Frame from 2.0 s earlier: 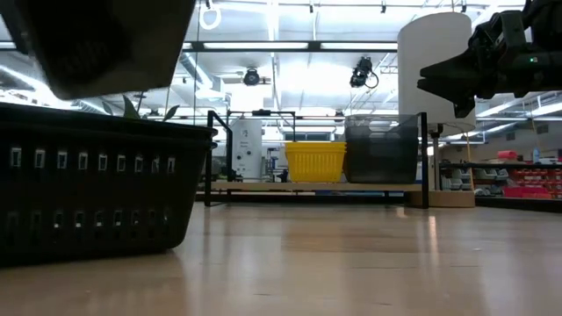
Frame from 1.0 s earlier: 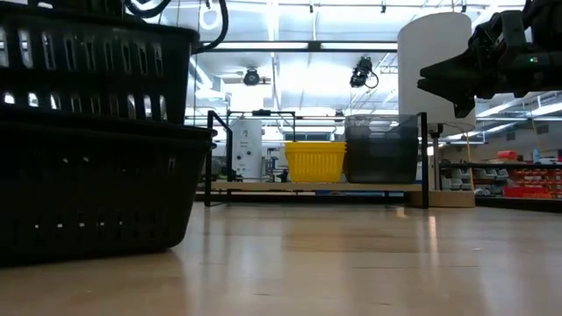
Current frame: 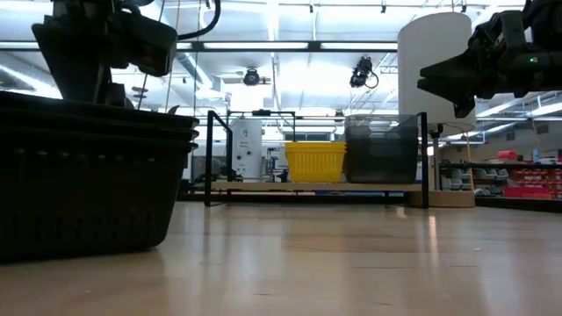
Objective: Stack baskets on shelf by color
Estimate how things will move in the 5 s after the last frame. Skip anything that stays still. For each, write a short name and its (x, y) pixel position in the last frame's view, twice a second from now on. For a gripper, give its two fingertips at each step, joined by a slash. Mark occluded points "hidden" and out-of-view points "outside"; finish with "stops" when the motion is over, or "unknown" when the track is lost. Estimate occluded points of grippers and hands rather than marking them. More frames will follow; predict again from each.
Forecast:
black slotted plastic basket: (84, 168) (84, 168) (97, 173) (134, 178) (154, 179) (154, 179) (154, 179) (162, 179) (195, 168) (219, 163) (229, 159)
nested pair of black slotted baskets: (83, 186) (83, 186) (97, 186) (134, 186) (154, 186) (154, 186) (154, 186) (162, 186) (196, 175) (220, 170) (230, 166)
robot's left gripper: (90, 138)/(84, 124) (100, 114)/(94, 93) (152, 178)/(151, 175) (209, 161)/(209, 161) (188, 94)/(184, 86) (164, 140)/(158, 129) (148, 169)/(138, 169) (142, 169)/(141, 169) (166, 152)/(165, 152) (209, 146)/(208, 147) (218, 126)/(218, 125)

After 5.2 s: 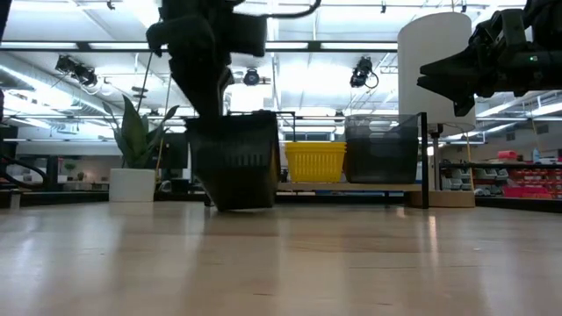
black slotted plastic basket: (233, 157) (222, 179) (220, 183) (220, 183) (221, 151) (232, 124) (245, 137) (246, 154) (249, 162) stops
nested pair of black slotted baskets: (234, 164) (222, 185) (220, 189) (220, 189) (222, 157) (233, 128) (246, 141) (247, 158) (249, 165) stops
robot's left gripper: (217, 133)/(216, 132) (207, 159)/(203, 158) (242, 162)/(239, 165) (221, 202)/(218, 205) (208, 178)/(208, 178) (233, 135)/(233, 135) (248, 147)/(248, 147) (246, 170)/(246, 170) (250, 158)/(249, 160) (240, 123)/(241, 121) (211, 84)/(211, 82)

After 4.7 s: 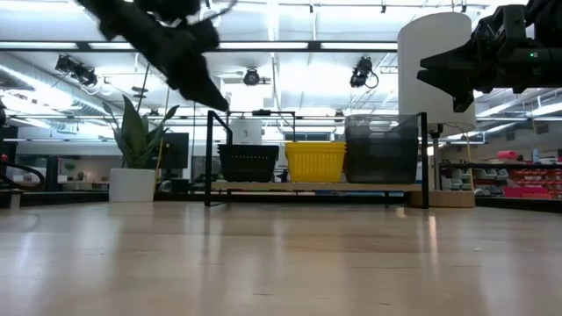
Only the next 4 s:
robot's left gripper: (228, 113)/(228, 110) (194, 72)/(194, 70) (163, 84)/(163, 83) (157, 73)/(156, 72) (149, 79)/(148, 78) stops

